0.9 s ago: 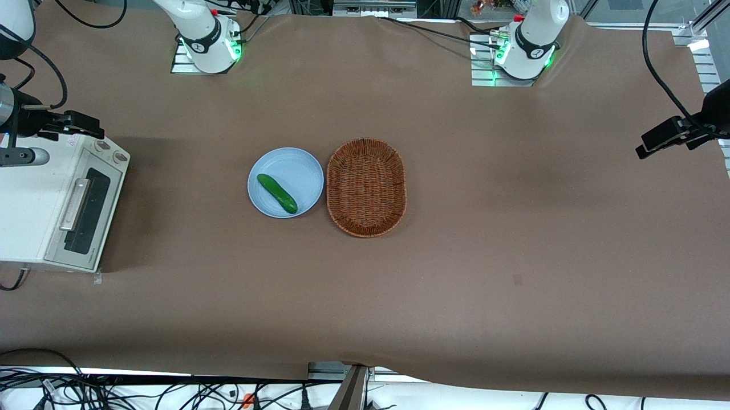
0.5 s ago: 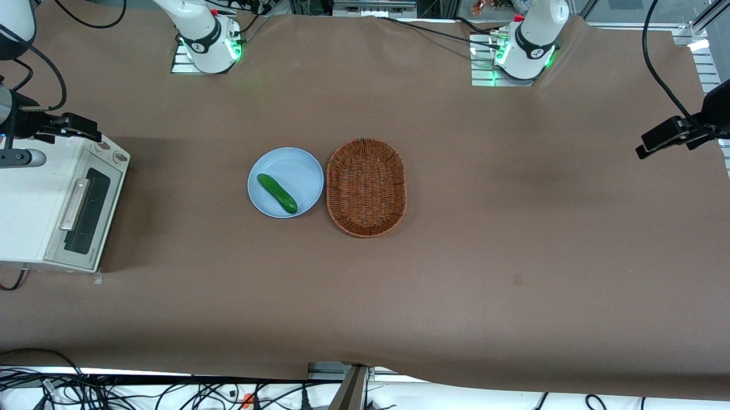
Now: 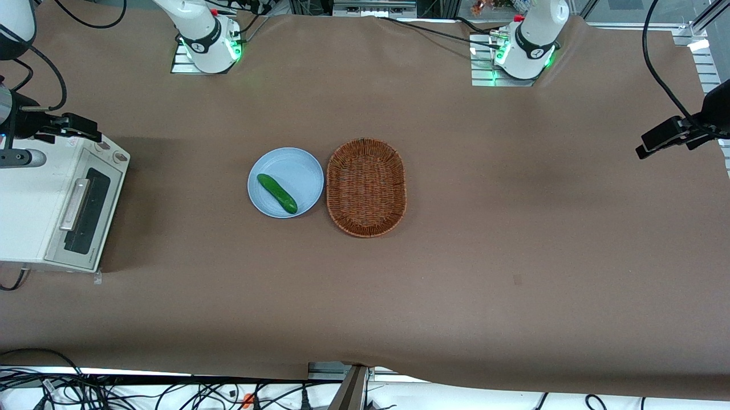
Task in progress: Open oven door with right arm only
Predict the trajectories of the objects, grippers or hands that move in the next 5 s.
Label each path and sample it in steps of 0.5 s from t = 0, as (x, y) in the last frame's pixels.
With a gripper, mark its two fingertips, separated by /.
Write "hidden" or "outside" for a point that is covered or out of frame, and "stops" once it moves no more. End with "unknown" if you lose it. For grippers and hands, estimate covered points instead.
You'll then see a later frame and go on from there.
gripper: (56, 140)/(99, 138) (57, 140)/(99, 138) (57, 140)/(100, 138) (62, 139)/(104, 137) (74, 144)/(108, 140) (94, 138)/(96, 138) (88, 139)/(89, 139) (116, 174)/(116, 174) (100, 194)/(101, 194) (76, 189)/(76, 190) (71, 189)/(72, 189)

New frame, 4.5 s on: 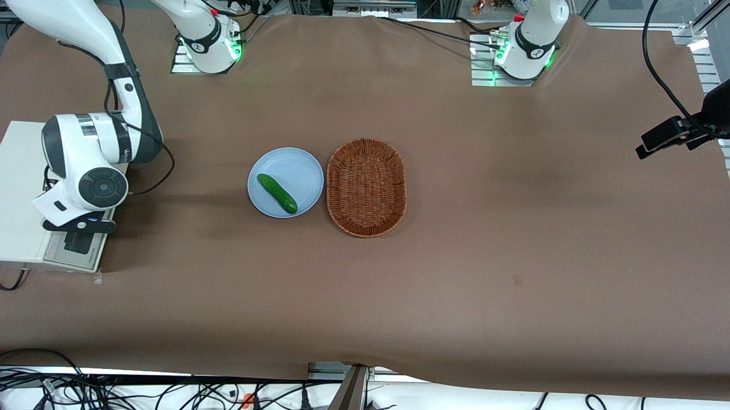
toaster oven door: (87, 212) (87, 212) (87, 212) (87, 212) (93, 212) (105, 213) (115, 216) (126, 220) (136, 223) stops
gripper: (75, 189)/(75, 189) (71, 189)/(72, 189) (72, 190)/(72, 190) (75, 190)/(75, 190) (84, 191)/(85, 191) (113, 196)/(113, 196) (119, 195)/(119, 195) (141, 192)/(142, 192) (105, 177)/(131, 179) (60, 164)/(102, 168) (59, 149)/(103, 147)

